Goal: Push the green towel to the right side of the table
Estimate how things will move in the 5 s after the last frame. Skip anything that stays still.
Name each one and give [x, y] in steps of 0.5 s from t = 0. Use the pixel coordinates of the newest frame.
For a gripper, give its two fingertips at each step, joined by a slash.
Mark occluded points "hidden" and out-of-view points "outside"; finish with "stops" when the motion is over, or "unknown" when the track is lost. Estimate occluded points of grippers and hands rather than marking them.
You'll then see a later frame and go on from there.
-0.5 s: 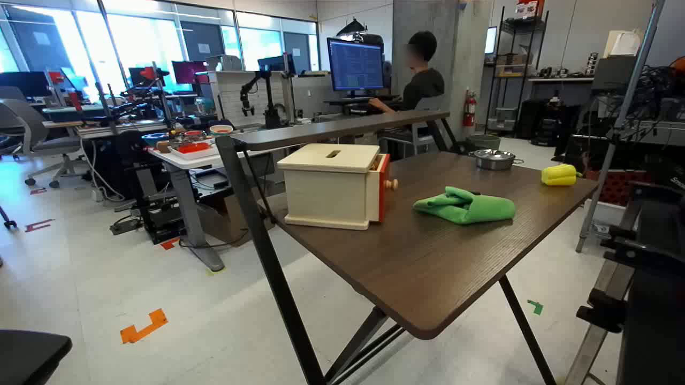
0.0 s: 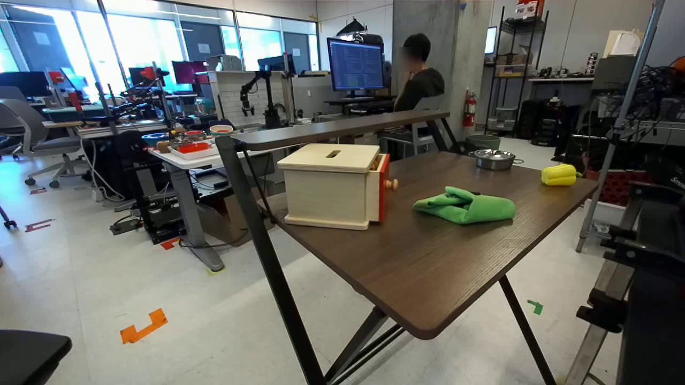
green towel: [467, 206] [467, 206] [467, 206] [467, 206] [467, 206] [467, 207] [467, 208] [468, 206] [474, 195] [480, 183] [484, 176]
robot gripper: outside outside outside [511, 84]/[545, 85] [483, 147]/[517, 144] [465, 193]/[498, 185] [453, 211]/[486, 202] [452, 217]/[486, 204] [456, 204]/[492, 194] [461, 192]/[497, 185] [463, 184]/[501, 179]

